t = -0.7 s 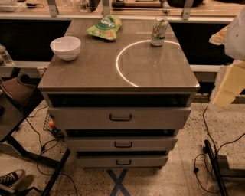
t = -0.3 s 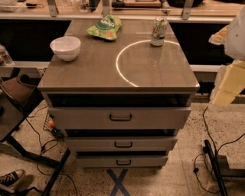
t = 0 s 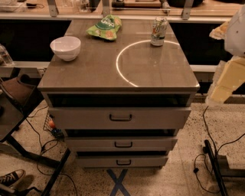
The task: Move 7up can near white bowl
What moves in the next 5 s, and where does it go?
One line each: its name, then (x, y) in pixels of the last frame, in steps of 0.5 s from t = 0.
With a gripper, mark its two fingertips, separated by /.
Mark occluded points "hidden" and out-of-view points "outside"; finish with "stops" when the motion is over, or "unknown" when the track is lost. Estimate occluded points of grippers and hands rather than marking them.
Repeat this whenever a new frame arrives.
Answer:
robot gripper: (211, 103)/(211, 35) (203, 85)/(219, 21) (191, 68)/(219, 15) (177, 52)/(216, 12) (168, 42)/(211, 12) (162, 36)/(205, 13) (151, 33)/(187, 19) (146, 33)/(175, 21) (142, 31)/(165, 20) (142, 26)/(158, 18) (145, 24)/(156, 19)

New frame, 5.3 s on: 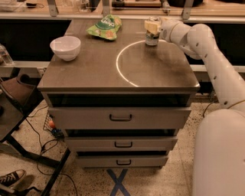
7up can: (153, 31) (152, 30) (151, 28) (144, 32) (136, 35) (126, 38) (112, 39) (99, 42) (88, 49) (87, 49) (87, 51)
robot gripper: (145, 24)/(156, 19) (144, 23)/(154, 17) (143, 22)/(153, 15) (135, 25)/(146, 18) (127, 29)/(139, 21) (116, 32)/(129, 23) (100, 33)/(114, 23) (88, 37)/(101, 26) (78, 44)/(91, 33) (77, 45)/(90, 33) (75, 45)/(89, 33)

